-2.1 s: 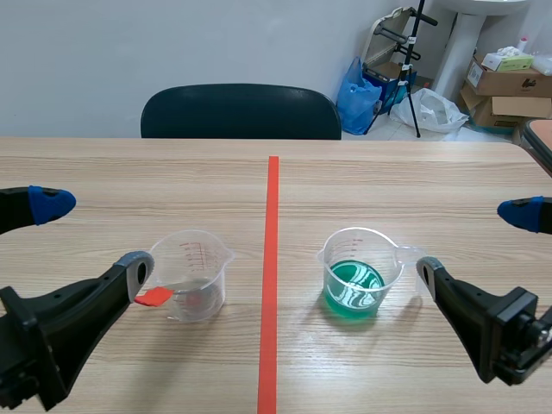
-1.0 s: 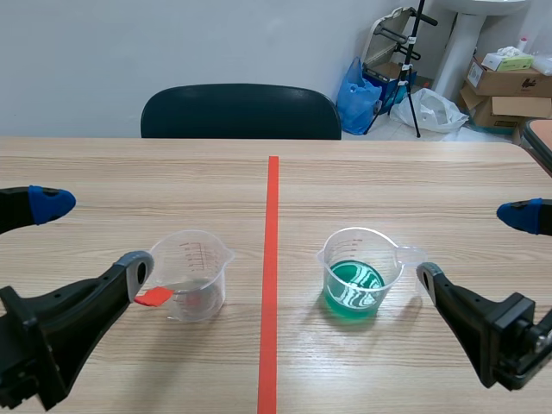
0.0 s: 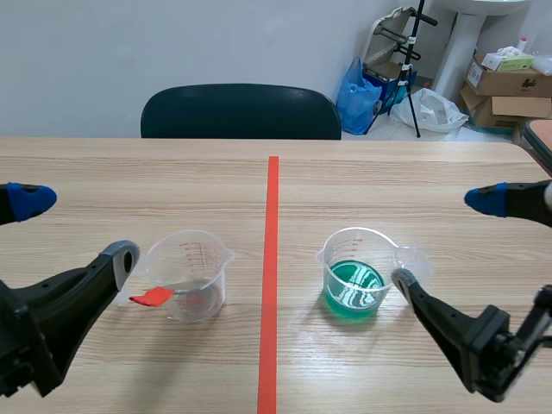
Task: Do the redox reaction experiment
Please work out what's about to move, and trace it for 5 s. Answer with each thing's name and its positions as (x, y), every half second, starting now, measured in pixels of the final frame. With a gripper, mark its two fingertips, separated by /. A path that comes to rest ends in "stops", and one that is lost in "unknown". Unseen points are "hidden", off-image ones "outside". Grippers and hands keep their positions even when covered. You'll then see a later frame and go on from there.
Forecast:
metal strip with red tape tab: (179, 294) (179, 294) (179, 294) (179, 294) (179, 294) (180, 284) (179, 273) (172, 252) (166, 206) (161, 154) (160, 151)
robot's left gripper: (46, 204)/(120, 248) outside/(56, 314) outside outside outside outside stops
robot's right gripper: (401, 270)/(471, 198) (291, 306)/(344, 208) (226, 337)/(261, 233) (173, 326)/(204, 223) (160, 301)/(190, 210) (157, 272)/(172, 228) (162, 249)/(163, 247) (159, 207)/(160, 205) (149, 126)/(150, 124) (138, 50)/(140, 49) (136, 53)/(137, 52)

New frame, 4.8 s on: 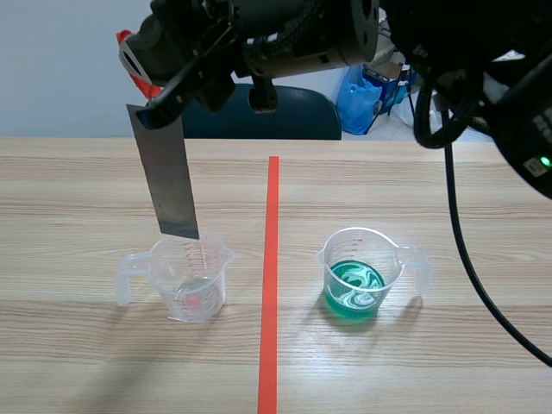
metal strip with red tape tab: (160, 151) (159, 151) (157, 147) (156, 146) (154, 146) (154, 146) (154, 146) (154, 146) (167, 141) (219, 144) (290, 154)
robot's right gripper: (138, 53)/(140, 52) (136, 53)/(137, 52) (133, 48)/(134, 47) (133, 48)/(134, 47) (132, 46)/(133, 45) (132, 46)/(133, 45) (132, 46)/(133, 45) (132, 46)/(133, 45) (137, 49)/(139, 48) (244, 36)/(245, 34) (361, 56)/(363, 55)

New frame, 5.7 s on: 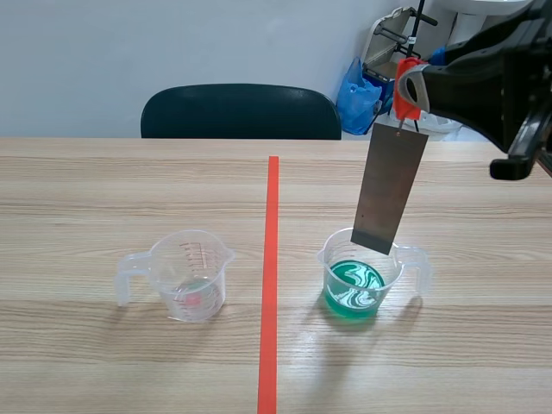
metal strip with red tape tab: (390, 168) (389, 166) (389, 164) (389, 164) (388, 165) (386, 158) (388, 162) stops
robot's left gripper: outside outside outside outside outside outside outside outside outside outside (7, 246)/(7, 246)
robot's right gripper: (416, 79)/(417, 78) (416, 78)/(417, 76) (415, 76)/(416, 75) (415, 76)/(416, 75) (415, 76)/(416, 75) (414, 68)/(416, 66) (415, 74)/(416, 73) stops

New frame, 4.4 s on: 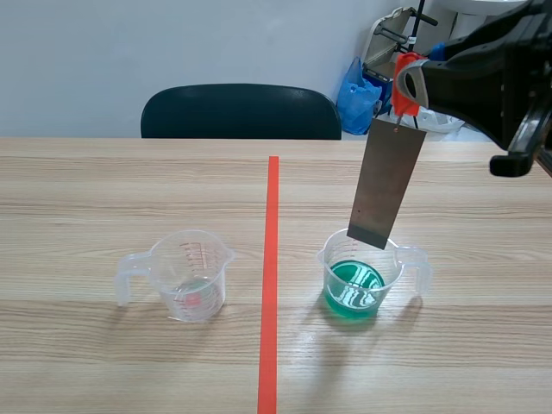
robot's left gripper: outside outside (179, 224)/(179, 224) (291, 207)/(291, 207) (311, 210)/(311, 210) (310, 214)/(310, 214) (237, 222)/(237, 222) outside outside outside outside

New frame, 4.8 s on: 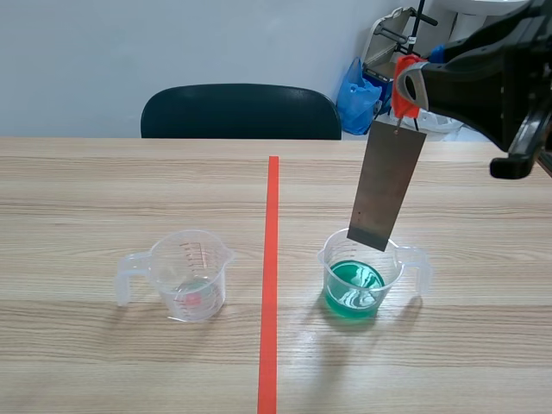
metal strip with red tape tab: (387, 166) (387, 166) (387, 166) (387, 166) (387, 166) (387, 166) (387, 166) (385, 166) (384, 166) (382, 192) (383, 203)
robot's right gripper: (415, 76)/(416, 75) (415, 76)/(416, 75) (415, 76)/(416, 75) (415, 76)/(416, 75) (415, 76)/(416, 75) (415, 76)/(416, 75) (415, 76)/(416, 75) (415, 76)/(416, 75) (410, 81)/(411, 79) (406, 116)/(407, 115) (409, 132)/(410, 130)

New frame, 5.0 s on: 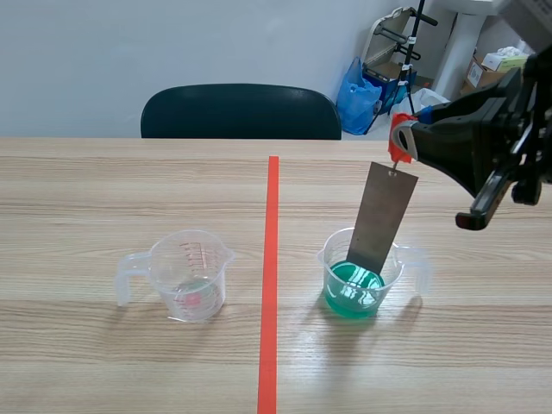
metal strip with red tape tab: (383, 203) (376, 235) stops
robot's right gripper: (409, 132)/(410, 130) (393, 187)/(394, 186) (392, 182)/(393, 181) stops

